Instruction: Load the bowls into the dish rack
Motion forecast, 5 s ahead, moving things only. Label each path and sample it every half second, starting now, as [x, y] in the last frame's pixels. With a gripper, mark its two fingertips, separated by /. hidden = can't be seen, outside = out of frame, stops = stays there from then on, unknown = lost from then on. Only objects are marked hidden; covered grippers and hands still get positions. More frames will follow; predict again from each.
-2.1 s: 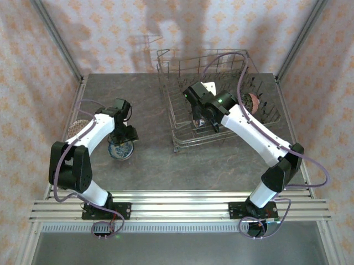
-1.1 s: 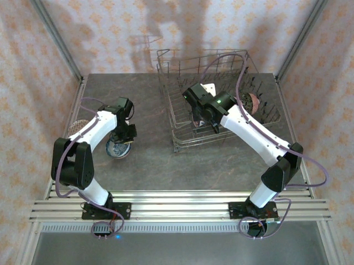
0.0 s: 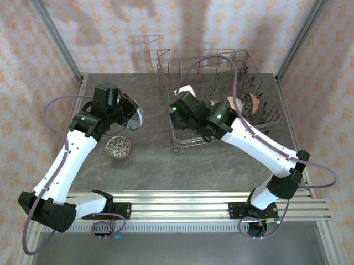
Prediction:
blue floral bowl: [134, 118] [143, 114] [148, 112] [150, 111] [153, 109] [156, 107] [168, 96] [195, 72] [235, 62] [248, 67] [252, 73]
robot's left gripper: [136, 106]/[136, 106] [145, 98]/[145, 98] [146, 97]/[146, 97] [146, 97]/[146, 97] [147, 96]/[147, 96] [150, 97]/[152, 92] [150, 96]/[156, 77] [147, 88]/[158, 71] [154, 96]/[170, 86] [167, 102]/[177, 97] [173, 104]/[178, 102]
robot's right gripper: [178, 115]/[195, 108] [157, 118]/[171, 110] [151, 115]/[163, 110] [153, 111]/[162, 108] [156, 109]/[160, 108] [163, 106]/[164, 106] [174, 101]/[175, 101] [204, 82]/[205, 82] [244, 67]/[245, 67] [255, 70]/[256, 70] [261, 71]/[262, 71]

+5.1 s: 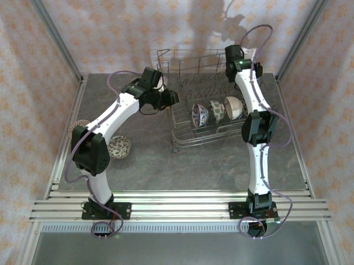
blue floral bowl: [253, 74] [254, 75] [261, 72] [261, 75] [258, 81] [253, 86] [253, 87] [250, 88] [248, 87] [246, 86] [245, 85]
wire dish rack: [216, 102] [216, 108] [217, 115] stops
robot's left gripper: [173, 105]/[178, 102] [171, 109]/[176, 106] [168, 118]/[173, 116] [163, 114]/[176, 111] [153, 113]/[166, 107] [152, 112]/[165, 107] [157, 114]/[168, 110] [156, 113]/[169, 110] [151, 97]/[165, 95] [157, 86]/[167, 85] [158, 85]/[161, 85]
robot's right gripper: [261, 71]/[262, 71] [261, 72]/[262, 72] [266, 74]/[267, 74] [268, 76]/[269, 76] [264, 81]/[265, 81] [258, 85]/[259, 85] [258, 87]/[259, 87] [255, 89]/[256, 89] stops

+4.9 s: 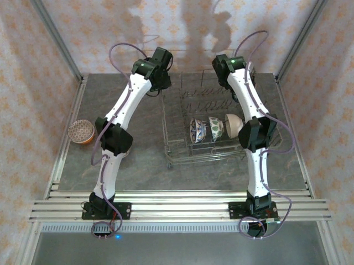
blue floral bowl: [245, 86] [245, 82] [245, 79] [246, 76] [239, 79] [233, 80] [230, 81] [228, 82] [226, 84] [224, 87] [223, 87]
wire dish rack: [217, 115] [215, 115] [210, 117] [207, 118] stops
robot's left gripper: [158, 85]/[161, 85] [157, 87]/[158, 86] [148, 96]/[149, 95] [149, 100]/[151, 99] [146, 94]/[161, 82] [140, 89]/[157, 79] [132, 90]/[151, 79] [129, 91]/[149, 81] [127, 94]/[147, 83] [125, 95]/[145, 84] [122, 100]/[142, 90]
robot's right gripper: [253, 90]/[253, 90] [252, 87]/[252, 87] [251, 82]/[252, 82] [253, 77]/[254, 77] [242, 79]/[242, 79] [241, 80]/[242, 80] [236, 81]/[236, 81] [232, 80]/[232, 80] [230, 81]/[230, 81] [225, 84]/[229, 82] [216, 90]/[227, 85]

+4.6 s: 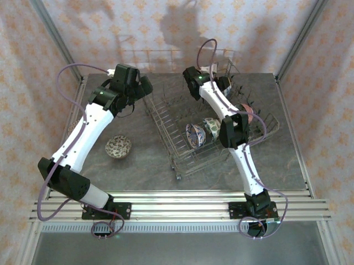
pink bowl with black leaf pattern inside: [118, 147] [118, 147] [118, 147] [118, 147] [118, 147] [119, 146] [124, 141] [124, 89] [152, 79] [169, 71] [174, 72]
robot's left gripper: [125, 95]/[145, 85] [119, 101]/[140, 91] [103, 126]/[124, 117] [100, 158]/[117, 145] [106, 160]/[117, 150] [112, 158]/[116, 155] [115, 149]/[116, 148] [114, 100]/[114, 99] [153, 78]/[153, 78] [158, 76]/[158, 76] [164, 78]/[164, 78]
robot's right gripper: [224, 84]/[229, 82] [215, 91]/[227, 85] [214, 83]/[233, 79] [214, 96]/[235, 92] [214, 101]/[235, 99] [212, 97]/[232, 95] [205, 93]/[225, 92] [190, 75]/[206, 76] [177, 77]/[188, 76] [182, 74]/[187, 74] [189, 73]/[189, 73]

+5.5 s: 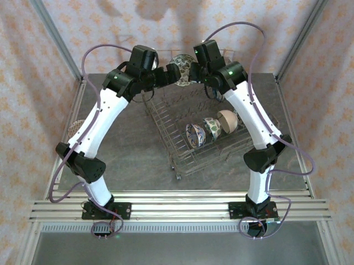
pink bowl with black leaf pattern inside: [183, 70] [216, 69] [213, 81] [212, 84] [208, 88] [205, 92] [205, 94] [204, 96] stops
robot's left gripper: [156, 81]/[175, 73] [124, 95]/[143, 85] [121, 110]/[141, 101] [121, 110]/[141, 101] [121, 110]/[141, 101] [121, 110]/[141, 101] [118, 116]/[137, 107] [92, 130]/[109, 115] [77, 147]/[90, 129] [81, 150]/[88, 131] [84, 146]/[87, 131]
robot's right gripper: [197, 71]/[197, 71] [225, 69]/[225, 69] [220, 78]/[220, 78] [217, 82]/[217, 82] [213, 86]/[213, 86] [209, 89]/[209, 89] [202, 93]/[209, 90] [197, 94]/[212, 90] [205, 96]/[223, 92] [203, 99]/[221, 94] [207, 99]/[225, 94]

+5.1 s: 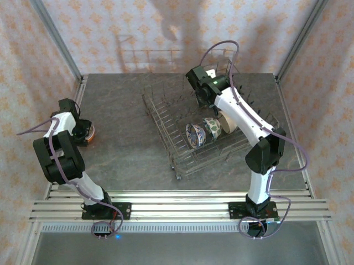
brown lattice-patterned bowl: [81, 131] [90, 125] [109, 126] [113, 129] [113, 130] [114, 130] [115, 130] [117, 121] [124, 99] [148, 80] [165, 78]
orange bowl with white inside: [82, 132] [91, 128] [109, 128] [114, 131] [114, 131] stops
robot's left gripper: [85, 143]/[88, 131] [93, 140]/[94, 134] [107, 139]/[109, 136] [107, 143]/[111, 138] [106, 141]/[109, 137] [107, 140]/[109, 138] [108, 139]/[108, 138] [108, 129]/[108, 129] [115, 103]/[115, 103] [144, 85]/[144, 84] [155, 83]/[155, 83]
robot's right gripper: [208, 99]/[226, 94] [209, 97]/[227, 92] [208, 96]/[226, 92] [206, 97]/[225, 93] [205, 98]/[224, 95] [205, 99]/[223, 95] [204, 99]/[223, 95] [201, 93]/[220, 90] [189, 86]/[206, 84] [175, 82]/[190, 80] [178, 76]/[189, 75]

